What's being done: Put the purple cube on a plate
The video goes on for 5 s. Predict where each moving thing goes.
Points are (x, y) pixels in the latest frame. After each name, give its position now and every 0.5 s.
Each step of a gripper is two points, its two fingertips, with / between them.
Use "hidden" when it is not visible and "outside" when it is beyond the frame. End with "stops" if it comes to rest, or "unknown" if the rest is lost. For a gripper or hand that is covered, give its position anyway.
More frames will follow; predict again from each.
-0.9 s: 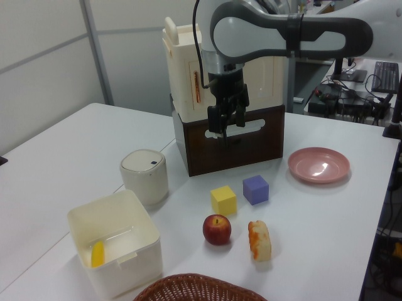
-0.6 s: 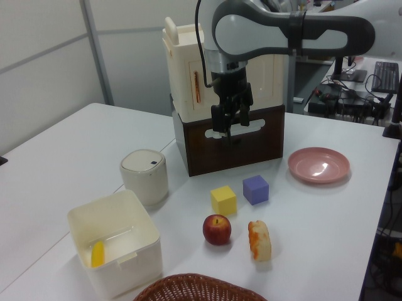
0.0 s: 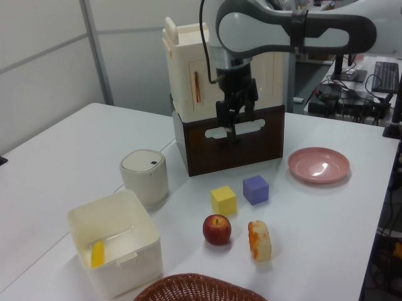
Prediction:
purple cube: (256, 190) (256, 190) (256, 190) (256, 190) (256, 190) (256, 190) (254, 189) (254, 189) (255, 186) (261, 168) (293, 146)
gripper: (250, 121)/(233, 138) (265, 113)/(246, 128) (272, 128)/(254, 142) (267, 147)/(247, 161) (282, 159)/(260, 172) (280, 170)/(259, 182) (274, 172)/(251, 182) (265, 182)/(242, 192) (260, 184)/(244, 191) (264, 162)/(251, 169) (296, 141)/(285, 149)

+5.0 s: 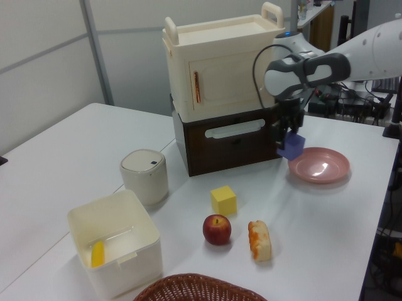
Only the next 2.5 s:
purple cube: (291, 146) (323, 152) (322, 160) (320, 157) stops
gripper: (294, 141)/(283, 149) (325, 147)/(315, 154) (329, 142)/(315, 152) (291, 130)/(273, 141) (247, 140)/(230, 157) (236, 139)/(219, 158)

